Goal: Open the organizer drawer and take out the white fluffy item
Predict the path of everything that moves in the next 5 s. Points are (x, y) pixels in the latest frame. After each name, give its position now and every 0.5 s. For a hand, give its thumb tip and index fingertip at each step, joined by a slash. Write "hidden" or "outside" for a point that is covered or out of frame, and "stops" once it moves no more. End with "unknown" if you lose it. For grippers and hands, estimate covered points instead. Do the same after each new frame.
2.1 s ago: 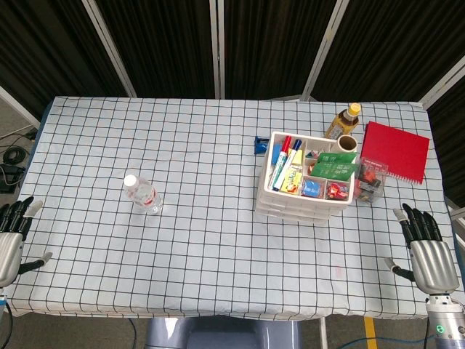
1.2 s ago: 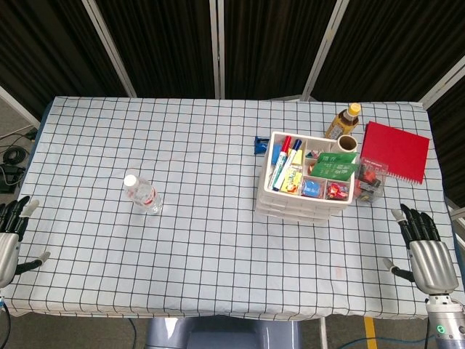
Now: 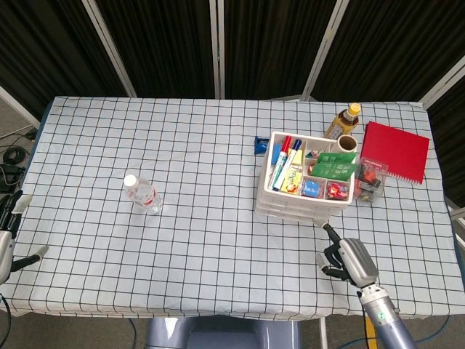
right robot hand: (319, 255)/(314, 220) (300, 256)/(297, 217) (295, 251)/(293, 212) (293, 245)/(293, 208) (290, 242)/(292, 206) (288, 238)/(291, 205) (287, 242)/(287, 209) (288, 252)/(287, 217) (290, 254)/(291, 217) (288, 247)/(292, 211) (284, 243)/(287, 209)

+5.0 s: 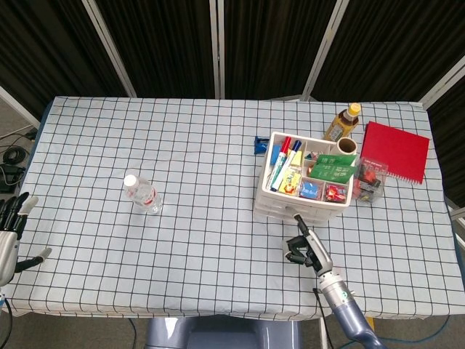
white desk organizer: (303, 180) (302, 180) (298, 184) (292, 192) (287, 202) stops
clear plastic drawer: (300, 188) (299, 188) (294, 193) (289, 203) (285, 213) (285, 217) (285, 217) (285, 217) (285, 217) (285, 217) (285, 223)
right robot hand: (284, 243)/(287, 209) (280, 244)/(283, 208) (275, 245)/(275, 214) (274, 256)/(270, 225) (274, 270)/(267, 237) (276, 273)/(267, 244) (277, 281)/(267, 249) (285, 277)/(276, 245) (294, 271)/(286, 239) (299, 269)/(289, 241) (299, 270)/(288, 249)

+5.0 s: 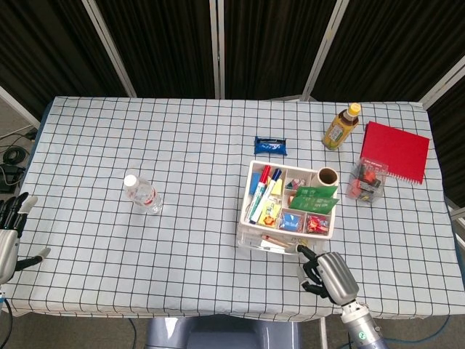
clear plastic drawer: (285, 223) (285, 231) (286, 240) (287, 246) (289, 252) (291, 259) (294, 266) (295, 269) stops
white fluffy item with black loop: hidden (256, 236) (257, 242) (258, 249) (260, 255) (262, 261) (264, 268) (266, 271) stops
right robot hand: (299, 270)/(288, 249) (300, 276)/(288, 256) (302, 282)/(290, 265) (305, 286)/(293, 271) (309, 289)/(297, 275) (313, 292)/(302, 278) (319, 294)/(309, 284) (322, 296)/(312, 287) (323, 295)/(312, 280) (329, 294)/(320, 265) (350, 280)/(348, 248)

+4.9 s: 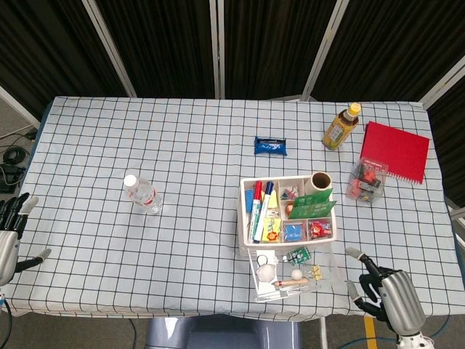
left robot hand: (50, 250)/(38, 197) (47, 249)/(33, 196) (44, 249)/(29, 196) (42, 248)/(25, 195) (42, 248)/(25, 195) (41, 248)/(23, 195) (39, 248)/(22, 195) stops
right robot hand: (349, 282)/(347, 250) (344, 277)/(338, 246) (321, 281)/(311, 256) (313, 285)/(303, 264) (299, 285)/(289, 262) (284, 283)/(270, 263) (272, 281)/(261, 262) (271, 279)/(260, 263) (274, 279)/(262, 265) (273, 283)/(264, 269) (272, 285)/(266, 272)

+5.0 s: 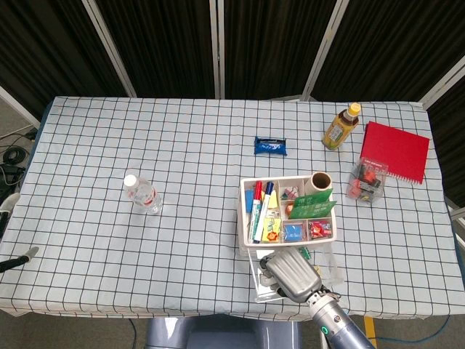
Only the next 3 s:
white fluffy item with black loop: (269, 277) (274, 269) (296, 251) (347, 220) (378, 216) (380, 217) (354, 229)
right robot hand: (272, 285)/(266, 272) (278, 277)/(272, 263) (301, 261)/(296, 244) (349, 229)/(350, 213) (379, 223)/(382, 210) (384, 224)/(387, 205) (389, 228)/(395, 199)

